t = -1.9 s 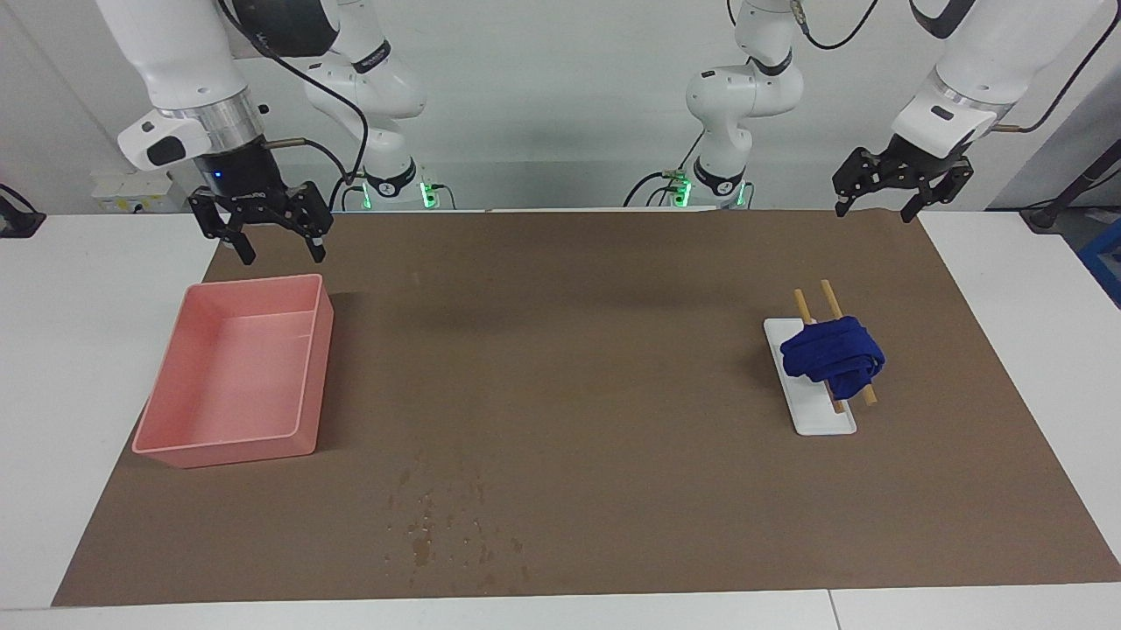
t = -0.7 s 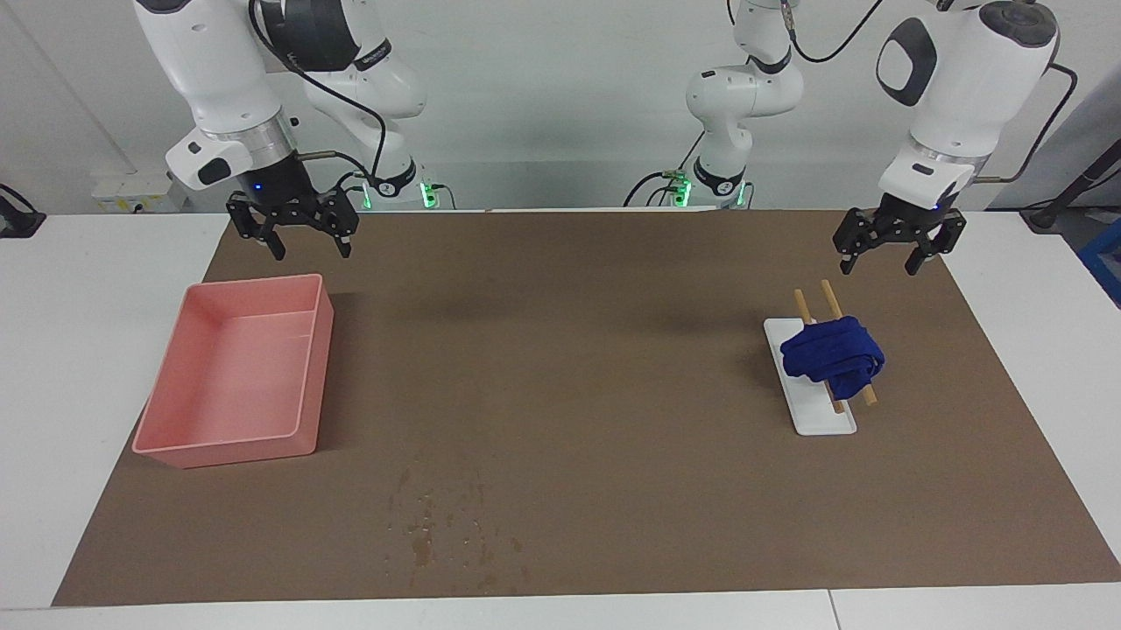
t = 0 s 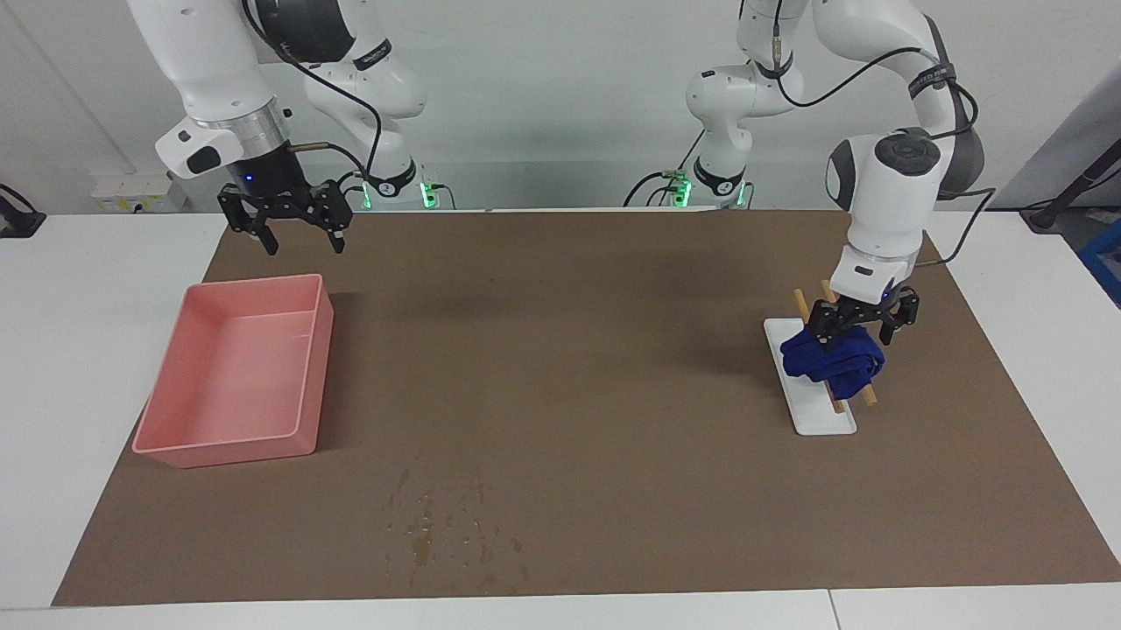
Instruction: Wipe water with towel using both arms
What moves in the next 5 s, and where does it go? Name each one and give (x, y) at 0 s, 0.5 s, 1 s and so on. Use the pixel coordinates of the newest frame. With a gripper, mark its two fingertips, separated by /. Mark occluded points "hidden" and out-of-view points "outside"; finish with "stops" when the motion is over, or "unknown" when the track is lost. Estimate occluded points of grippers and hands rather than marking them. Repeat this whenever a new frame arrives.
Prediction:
blue towel: (834, 355) (832, 359) (834, 358) (824, 348) (767, 321) (652, 288) (573, 273) (561, 260) stops
robot's left gripper: (831, 350)/(885, 341) (826, 355)/(869, 347) (851, 352)/(866, 349) (854, 342)/(865, 338) (797, 320)/(800, 314) (674, 288)/(673, 280) (586, 267)/(585, 260) (567, 251)/(566, 244) stops
robot's right gripper: (277, 251)/(338, 249) (274, 248)/(335, 246) (276, 241)/(338, 238) (327, 238)/(376, 240) (390, 229)/(425, 240) (455, 232)/(468, 254) (527, 244)/(531, 271) (543, 252)/(535, 283) (546, 252)/(539, 283) (557, 264)/(552, 282) (560, 274)/(559, 278)

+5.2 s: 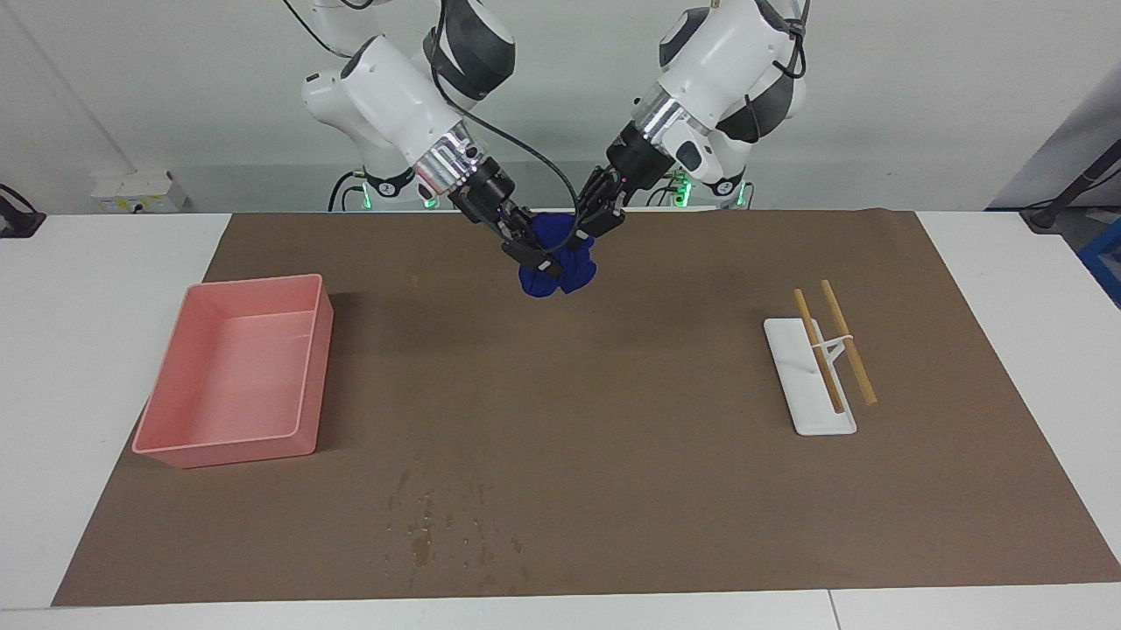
blue towel: (557, 254) (557, 247) (541, 244) (478, 230) (434, 221) (426, 238) (414, 271) (396, 279) (394, 281) (438, 265) (424, 268)
robot's left gripper: (569, 247)/(568, 240) (569, 251)/(566, 230) (650, 282)/(644, 256) (725, 301)/(743, 280) (764, 280)/(815, 270) (797, 232)/(855, 228) (803, 233)/(858, 229) (814, 230)/(869, 227) stops
robot's right gripper: (560, 275)/(560, 276) (562, 269)/(562, 269) (551, 262)/(551, 262) (492, 244)/(492, 244) (447, 231)/(447, 231) (440, 245)/(440, 245) (427, 283)/(427, 283) (391, 292)/(391, 292) (396, 287)/(396, 287) (454, 271)/(454, 271) (428, 276)/(428, 276)

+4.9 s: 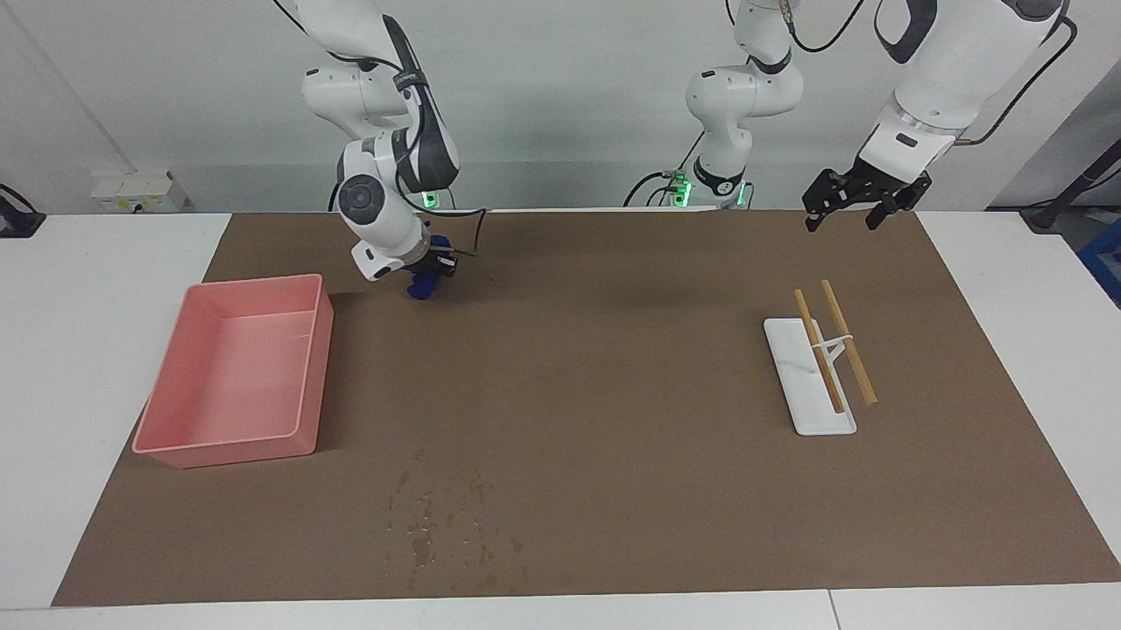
blue towel: (429, 268) (397, 269) (441, 263) (418, 274) (388, 287) (413, 301) (474, 306) (424, 350) (357, 362) (287, 349) (219, 357)
robot's right gripper: (438, 275)/(438, 275) (406, 275)/(406, 275) (450, 272)/(450, 272) (459, 275)/(459, 275) (397, 293)/(397, 293) (418, 311)/(418, 311) (493, 315)/(493, 315) (435, 359)/(435, 359) (376, 367)/(376, 367) (293, 344)/(293, 344) (230, 357)/(230, 357)

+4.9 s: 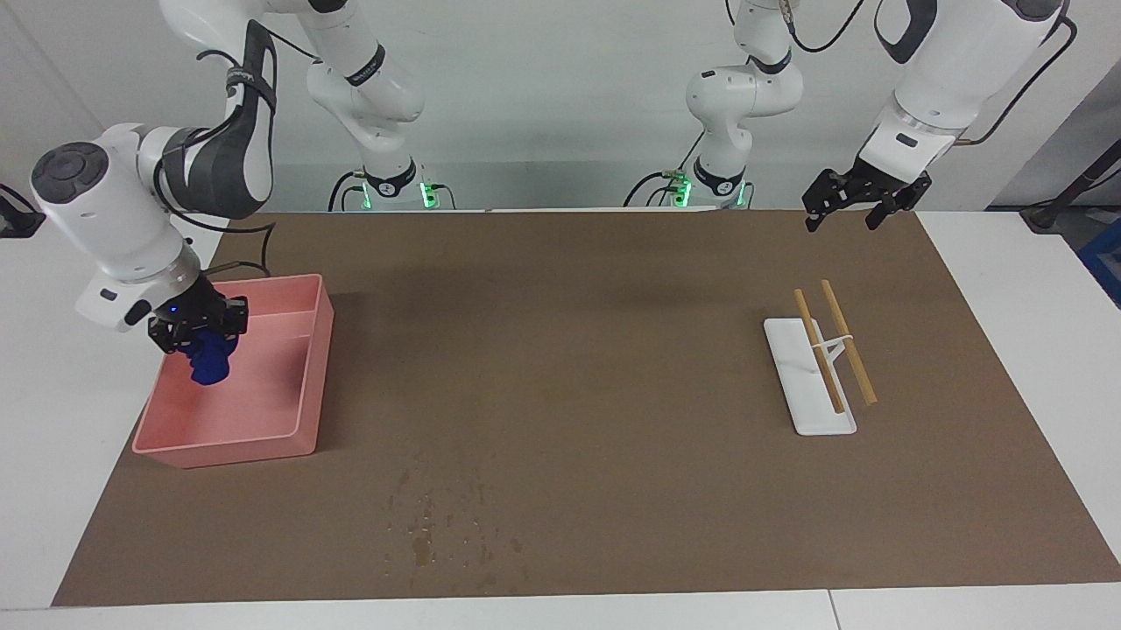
blue towel: (208, 350) (244, 375) (268, 392) stops
robot's right gripper: (226, 346)/(226, 346) (246, 374)/(254, 372) (194, 375)/(252, 361) (167, 296)/(237, 284) (199, 225)/(269, 216) (243, 197)/(311, 192) (246, 220)/(313, 213) (257, 239)/(323, 231) (261, 237)/(327, 232) (239, 238)/(304, 237) (245, 238)/(310, 237)

